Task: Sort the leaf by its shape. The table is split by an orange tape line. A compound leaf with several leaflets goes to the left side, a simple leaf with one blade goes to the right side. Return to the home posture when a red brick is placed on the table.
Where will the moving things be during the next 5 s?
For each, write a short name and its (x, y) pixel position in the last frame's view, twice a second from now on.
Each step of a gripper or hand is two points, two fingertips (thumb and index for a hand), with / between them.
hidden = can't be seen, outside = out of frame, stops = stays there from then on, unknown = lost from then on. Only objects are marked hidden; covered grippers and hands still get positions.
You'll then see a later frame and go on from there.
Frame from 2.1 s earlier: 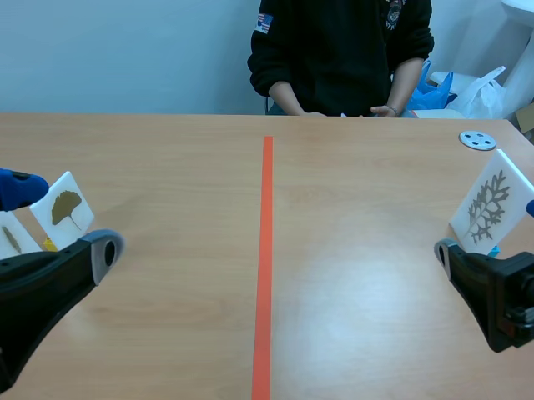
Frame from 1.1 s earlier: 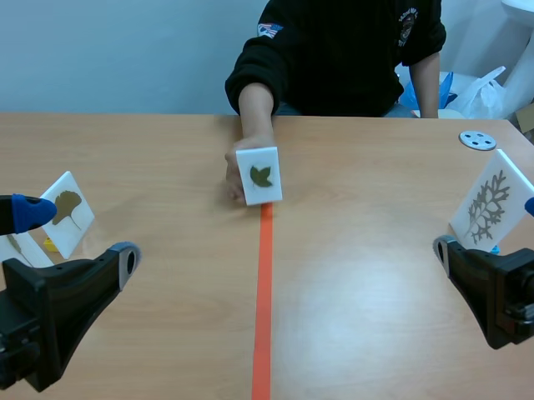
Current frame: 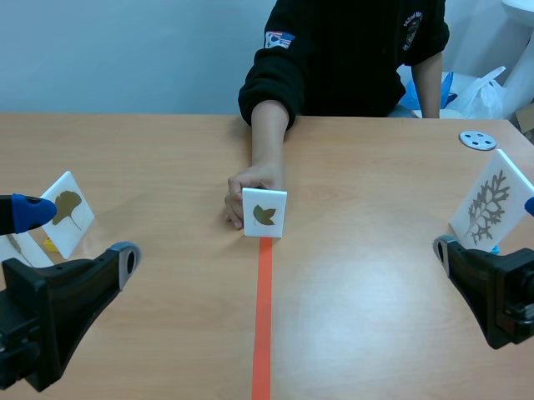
three-lobed leaf card: (264, 212) (263, 218) (263, 220) (263, 220) (263, 220) (264, 220) (268, 222) (269, 222) (266, 223) (262, 219) (245, 217)
hand on the left: (264, 198)/(243, 220) (263, 203)/(241, 225) (279, 158)/(259, 167) (297, 113)/(283, 112) (300, 117)/(292, 127) stops
robot's left gripper: (47, 211)/(123, 244) (47, 211)/(124, 244) (81, 228)/(150, 258) (156, 237)/(214, 271) (196, 219)/(248, 245) (221, 203)/(271, 228) (254, 205)/(294, 228) (256, 212)/(276, 223) (253, 219)/(263, 224) (258, 217)/(259, 218) (251, 213)/(252, 214)

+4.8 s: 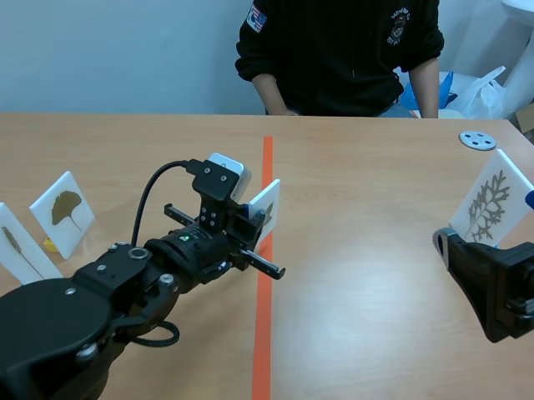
three-lobed leaf card: (261, 217) (214, 219) (136, 234) (61, 274) (33, 302) (30, 310) stops
hand on the left: (300, 117)/(291, 127) (300, 117)/(291, 127) (300, 117)/(291, 127) (300, 117)/(291, 127) (300, 117)/(291, 127) (300, 117)/(291, 127) (300, 117)/(291, 127) (302, 117)/(293, 128) (314, 119)/(303, 129) (347, 117)/(339, 124) (353, 116)/(349, 122)
hand on the right: outside outside outside outside outside outside outside (458, 106)/(464, 108) (440, 115)/(446, 117) (454, 105)/(452, 112) (423, 107)/(420, 115)
robot's left gripper: (257, 213)/(258, 213) (217, 219)/(218, 220) (131, 251)/(132, 251) (38, 273)/(40, 273) (22, 307)/(24, 307) (16, 319)/(29, 317) outside/(23, 295) outside (26, 187)/(113, 207) (72, 202)/(158, 230) (72, 190)/(158, 218)

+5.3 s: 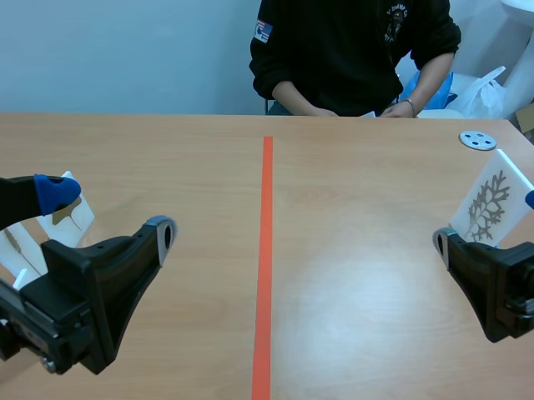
fern leaf card: (365, 122) (355, 74) (263, 210) (264, 267) (264, 268) (264, 268) (264, 268) (264, 268) (264, 268) (272, 266) (313, 246)
red and green brick flower: hidden hidden hidden hidden hidden hidden hidden hidden (416, 102) (461, 76) hidden
hand on the left: (338, 116)/(337, 123) (354, 90)/(352, 100) (269, 204)/(248, 227) (275, 252)/(246, 267) (296, 251)/(217, 259) (292, 204)/(238, 213) (288, 158)/(259, 167) (287, 121)/(277, 130) (293, 119)/(285, 130) stops
hand on the right: (380, 116)/(380, 122) (424, 119)/(431, 127) outside outside outside outside outside (450, 85)/(456, 85) (424, 95)/(431, 94) (459, 72)/(464, 63) outside
robot's left gripper: (72, 190)/(158, 219) (72, 190)/(158, 219) (72, 192)/(158, 221) (76, 207)/(158, 243) (76, 231)/(155, 265) stops
robot's right gripper: (442, 240)/(527, 205) (442, 240)/(527, 205) (442, 240)/(527, 205) (442, 240)/(527, 205) (441, 241)/(525, 204) (382, 243)/(451, 206) (299, 266)/(351, 220) (249, 294)/(293, 244) (240, 289)/(265, 260) (250, 278)/(257, 270) (260, 255)/(263, 252)

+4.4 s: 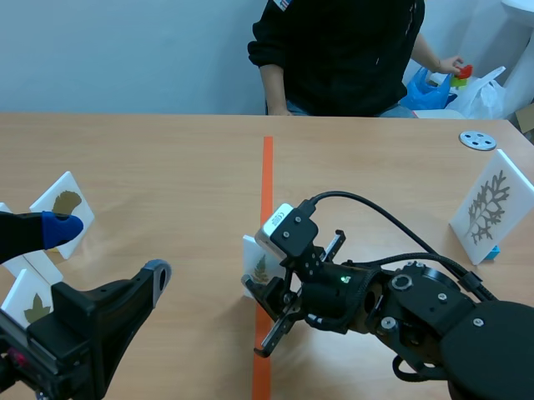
fern leaf card: (264, 270) (305, 250) (362, 230) (449, 224) (475, 241) (482, 257) (476, 259) (470, 262) stops
red and green brick flower: (461, 76) hidden hidden hidden hidden hidden hidden hidden hidden (360, 114) (352, 107)
hand on the left: (294, 117)/(287, 129) (291, 116)/(285, 128) (290, 115)/(284, 127) (290, 115)/(284, 127) (291, 115)/(284, 127) (291, 115)/(285, 127) (291, 115)/(285, 127) (291, 115)/(285, 127) (310, 114)/(300, 124) (357, 112)/(340, 119) (350, 101)/(360, 114)
hand on the right: (459, 72)/(464, 63) outside outside outside outside outside outside outside outside (359, 102)/(370, 116) (376, 95)/(373, 116)
robot's left gripper: (75, 228)/(154, 262) (75, 228)/(154, 262) (75, 228)/(154, 262) (75, 228)/(154, 262) (75, 228)/(154, 262) (75, 228)/(154, 262) (75, 228)/(154, 262) (75, 228)/(154, 262) (75, 228)/(154, 262) (76, 236)/(152, 279) (76, 236)/(152, 279)
robot's right gripper: (248, 280)/(258, 268) (254, 267)/(256, 264) (346, 222)/(349, 219) (440, 212)/(444, 211) (462, 242)/(466, 242) (466, 251)/(476, 251) (449, 241)/(492, 239) (444, 179)/(521, 167) (430, 199)/(513, 171) (429, 262)/(514, 230) (429, 252)/(515, 220)

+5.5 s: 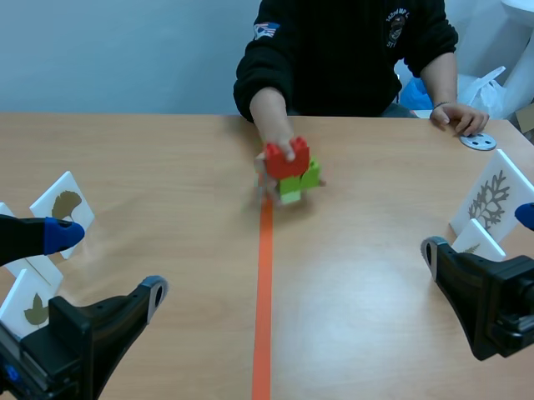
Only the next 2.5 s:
red and green brick flower: (292, 169) (274, 251) stops
hand on the left: (291, 157)/(272, 187) (270, 248)/(255, 260) (295, 240)/(244, 235) (319, 233)/(233, 210) (308, 160)/(269, 154) (302, 116)/(291, 121)
hand on the right: (446, 122)/(457, 132) (446, 122)/(451, 132) (446, 121)/(451, 131) (446, 121)/(451, 131) (425, 118)/(433, 123) (412, 116)/(421, 118)

